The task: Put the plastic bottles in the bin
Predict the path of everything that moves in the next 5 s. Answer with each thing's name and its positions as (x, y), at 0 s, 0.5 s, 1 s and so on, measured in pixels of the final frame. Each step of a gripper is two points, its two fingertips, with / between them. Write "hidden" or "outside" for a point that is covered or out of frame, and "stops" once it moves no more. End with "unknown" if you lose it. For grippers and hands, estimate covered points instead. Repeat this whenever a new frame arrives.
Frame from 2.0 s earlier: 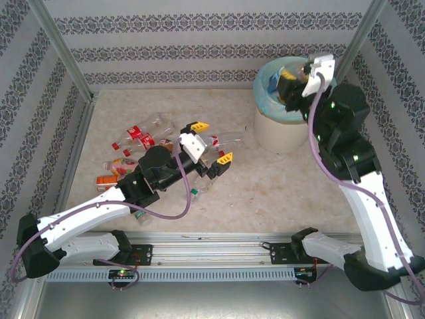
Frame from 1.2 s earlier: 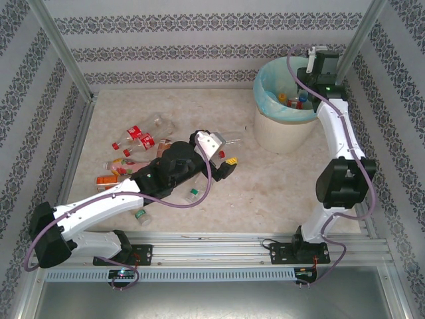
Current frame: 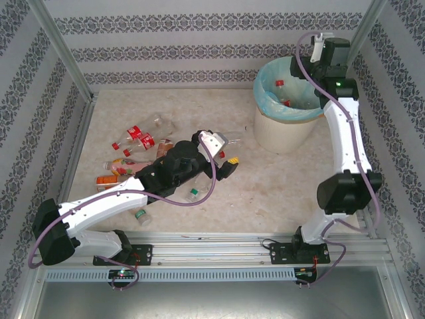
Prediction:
clear bottle with green neck band: (134, 205) (134, 205) (134, 205) (134, 205) (135, 204) (137, 201) (141, 187) (167, 171) (192, 155) (212, 147) (221, 151)
robot's left gripper: (215, 137)/(235, 157) (197, 137)/(220, 155) (158, 163)/(185, 172) (121, 199)/(145, 186) (128, 210)/(144, 197) (133, 203)/(141, 196) (132, 187)/(140, 180) (142, 160)/(152, 156) (183, 141)/(194, 145) (211, 152)/(219, 162) (218, 154)/(225, 166)
robot's right gripper: (297, 61)/(318, 62) (265, 83)/(287, 80) (235, 132)/(253, 126) (231, 135)/(249, 130) (231, 137)/(249, 132) (225, 141)/(243, 136) (236, 140)/(254, 134) (244, 143)/(262, 137) (252, 142)/(272, 137) (254, 139)/(275, 135) (253, 139)/(274, 133)

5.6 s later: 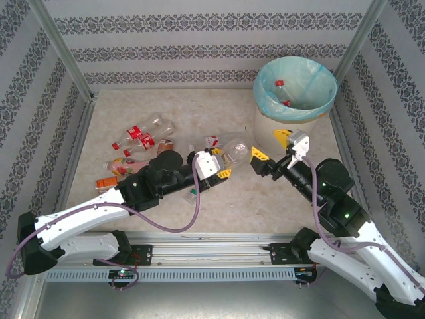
clear bottle with green neck band: (232, 156) (232, 158) (233, 161) (233, 164) (233, 161) (234, 159) (235, 159) (254, 146) (296, 84) (311, 85) (312, 85)
robot's left gripper: (224, 156)/(230, 169) (230, 166)/(234, 180) (228, 163)/(233, 177) (227, 161)/(233, 174) (227, 159)/(233, 172) (228, 158)/(234, 170) (229, 157)/(235, 170) (220, 148)/(235, 171) (214, 144)/(232, 169) (212, 151)/(228, 175) (209, 152)/(226, 176)
robot's right gripper: (250, 149)/(271, 134) (237, 169)/(250, 145) (230, 172)/(242, 147) (223, 174)/(235, 150) (223, 168)/(235, 149) (225, 166)/(236, 148) (226, 165)/(238, 148) (242, 149)/(257, 136) (283, 84)/(305, 79) (309, 63)/(327, 65) (311, 70)/(327, 73)

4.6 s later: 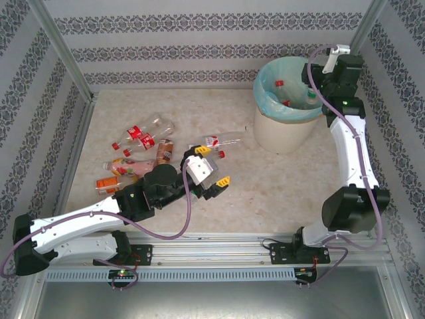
clear bottle with green neck band: (314, 85) (311, 85) (291, 73) (289, 82) (289, 85) (291, 95) hidden hidden hidden hidden hidden
robot's left gripper: (211, 152)/(228, 175) (209, 152)/(226, 175) (204, 150)/(222, 172) (205, 150)/(223, 173) (207, 152)/(225, 174) (205, 153)/(223, 176) (209, 155)/(226, 177) (191, 132)/(211, 144) (198, 161)/(215, 170) (203, 171)/(218, 180) (204, 178)/(216, 185)
robot's right gripper: (310, 66)/(328, 69) (308, 68)/(324, 72) (285, 59)/(299, 60) (281, 69)/(296, 70) (282, 64)/(298, 64) (282, 86)/(299, 88) (290, 53)/(313, 55) (271, 72)/(291, 73) (263, 97)/(287, 92) (264, 115)/(288, 110) (263, 116)/(288, 111)

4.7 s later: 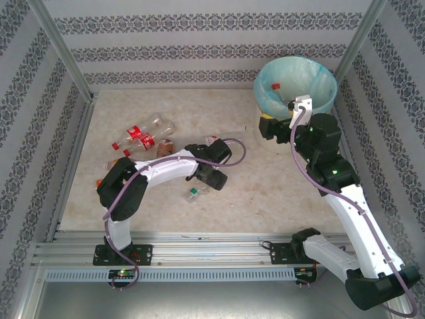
clear bottle with green neck band: (203, 183) (204, 183) (201, 167) (201, 148) (202, 145) (203, 142) (210, 136) (247, 111) (270, 106) (293, 101) (310, 97)
robot's left gripper: (203, 174)/(218, 183) (205, 178)/(216, 185) (204, 155)/(215, 163) (195, 143)/(207, 154) (197, 144)/(208, 156) (196, 144)/(208, 156) (196, 143)/(208, 155) (201, 142)/(220, 162) (220, 149)/(235, 171) (218, 150)/(234, 172) (213, 148)/(230, 169)
robot's right gripper: (263, 115)/(288, 110) (263, 116)/(288, 111) (255, 122)/(277, 112) (216, 156)/(229, 132) (195, 157)/(210, 134) (191, 154)/(201, 138) (193, 150)/(202, 136) (234, 116)/(250, 104) (290, 58)/(311, 51) (306, 74)/(325, 71) (303, 90)/(319, 89)

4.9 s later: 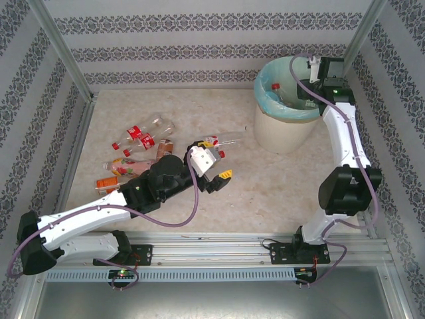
clear bottle with green neck band: (311, 96) (306, 100) (300, 103) hidden (298, 104) stops
Coca-Cola bottle with red cap: (194, 163) (194, 163) (194, 163) (194, 163) (194, 163) (193, 163) (193, 170) (194, 172) (200, 162) (200, 136) (195, 115)
robot's left gripper: (214, 148)/(230, 170) (213, 149)/(230, 170) (213, 149)/(229, 171) (198, 138)/(219, 154) (178, 155)/(197, 165) (175, 160)/(193, 170) (177, 174)/(191, 181) (181, 176)/(192, 183) (189, 172)/(197, 178) (192, 150)/(199, 156) (191, 129)/(199, 134)
robot's right gripper: (304, 87)/(320, 85) (300, 94)/(315, 94) (296, 85)/(319, 85) (272, 92)/(297, 87) (250, 131)/(271, 125) (255, 130)/(277, 124) (248, 133)/(270, 126) (251, 132)/(272, 125) (253, 132)/(274, 126) (260, 133)/(281, 127) (264, 134)/(286, 124)

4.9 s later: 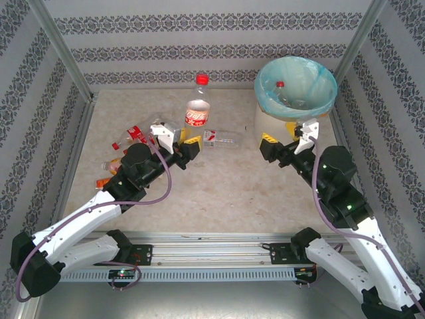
Coca-Cola bottle with red cap: (196, 116) (193, 112) (193, 116) (194, 121) (191, 128) (192, 124) (209, 129) (216, 142) (218, 142) (277, 82) (309, 83)
robot's left gripper: (192, 131)/(200, 137) (191, 127)/(199, 134) (190, 130)/(197, 138) (190, 137)/(196, 145) (187, 143)/(193, 151) (186, 140)/(193, 148) (201, 142)/(207, 151) (208, 150)/(214, 160) (200, 146)/(214, 168) (193, 142)/(212, 168) (194, 144)/(213, 169)
robot's right gripper: (263, 134)/(284, 125) (261, 134)/(281, 122) (250, 126)/(267, 110) (216, 113)/(227, 90) (202, 106)/(216, 82) (218, 124)/(233, 95) (240, 117)/(255, 94) (220, 114)/(227, 103) (224, 113)/(227, 106) (285, 50)/(296, 46) (315, 51)/(324, 50)

